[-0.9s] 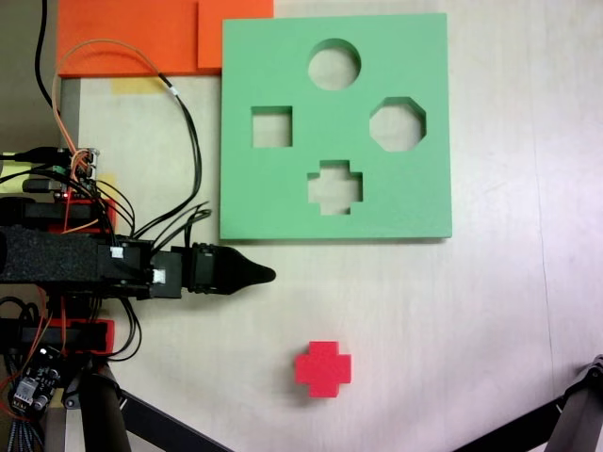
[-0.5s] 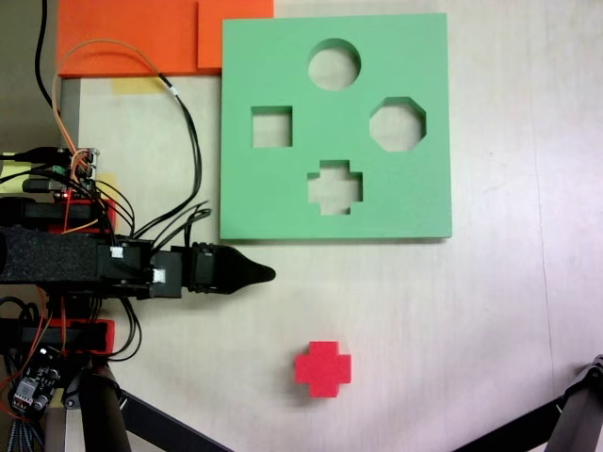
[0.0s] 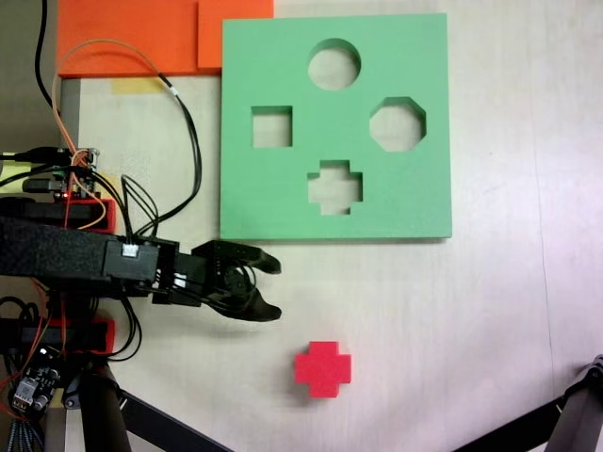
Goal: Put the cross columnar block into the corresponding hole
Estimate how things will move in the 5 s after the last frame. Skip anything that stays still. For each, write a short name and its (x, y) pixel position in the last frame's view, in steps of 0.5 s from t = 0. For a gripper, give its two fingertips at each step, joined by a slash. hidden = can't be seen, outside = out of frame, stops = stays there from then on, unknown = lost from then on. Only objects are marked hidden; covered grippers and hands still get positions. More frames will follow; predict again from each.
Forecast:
red cross-shaped block: (323, 369) (323, 369) (323, 369) (323, 369) (322, 367) (317, 359) (312, 350) (311, 293) (313, 219) (321, 202) (329, 184)
gripper: (284, 313)/(283, 282) (297, 344)/(295, 280) (319, 391)/(313, 329) (318, 411)/(315, 348) (322, 415)/(316, 354) (325, 410)/(318, 354) (311, 398)/(305, 346) (300, 334)/(297, 281) (306, 236)/(304, 185) (317, 210)/(317, 160) (319, 209)/(317, 160)

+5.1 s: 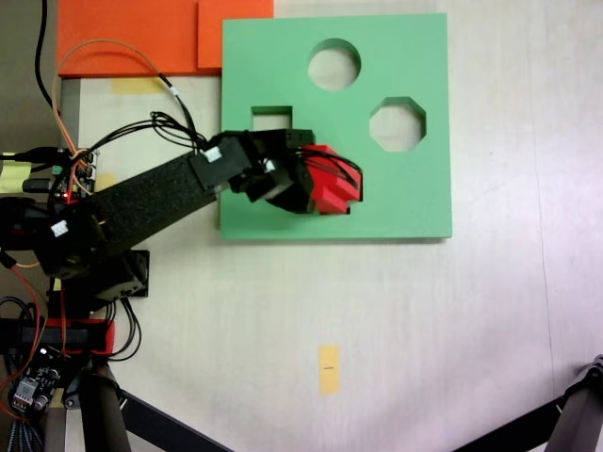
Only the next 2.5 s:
gripper: (320, 210)/(317, 162) (333, 210)/(328, 163) (328, 214)/(302, 158) (322, 255)/(292, 255) (285, 275)/(258, 275) (274, 272)/(251, 273)

